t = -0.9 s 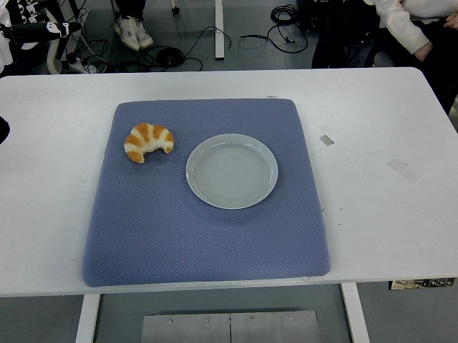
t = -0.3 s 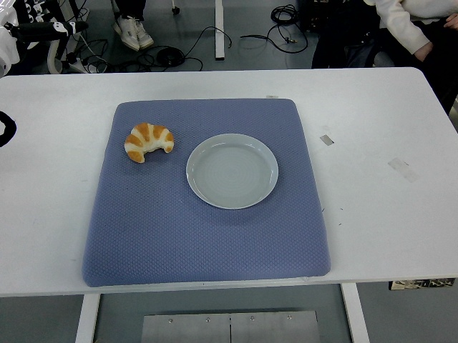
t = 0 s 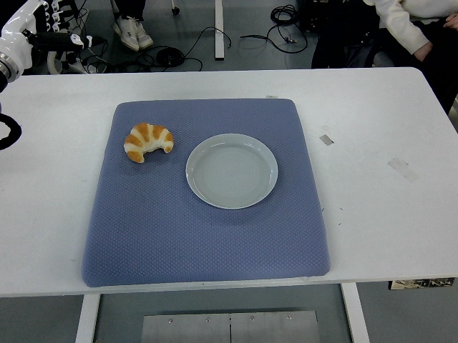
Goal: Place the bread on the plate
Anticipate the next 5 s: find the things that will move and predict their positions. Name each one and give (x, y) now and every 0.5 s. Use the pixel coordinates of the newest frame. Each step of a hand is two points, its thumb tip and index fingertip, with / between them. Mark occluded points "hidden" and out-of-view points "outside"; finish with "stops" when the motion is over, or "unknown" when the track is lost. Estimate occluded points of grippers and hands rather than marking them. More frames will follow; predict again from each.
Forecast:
black and white robot hand: (102, 40)/(77, 11) (119, 46)/(93, 5) (151, 87)/(133, 25) (155, 115)/(140, 56) (154, 137)/(142, 81) (149, 150)/(141, 96) (149, 153)/(145, 101) (147, 153)/(145, 102) (151, 150)/(150, 104) (153, 147)/(155, 109) (153, 147)/(157, 113)

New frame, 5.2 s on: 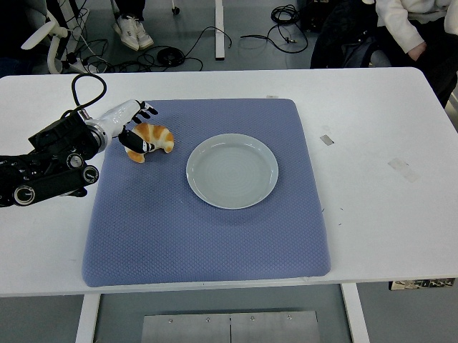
croissant bread: (149, 141) (150, 142) (151, 143) (156, 125) (190, 110) (220, 125) (227, 145) (226, 156) (225, 161) stops
black and white robot hand: (154, 147)/(158, 114) (153, 145)/(158, 122) (154, 144)/(159, 128) (158, 126)/(163, 109) (193, 111)/(199, 94) (223, 126)/(232, 110) (230, 147)/(240, 131) (230, 158)/(239, 143) (229, 167)/(240, 139) (218, 148)/(227, 101) (192, 89)/(190, 43)

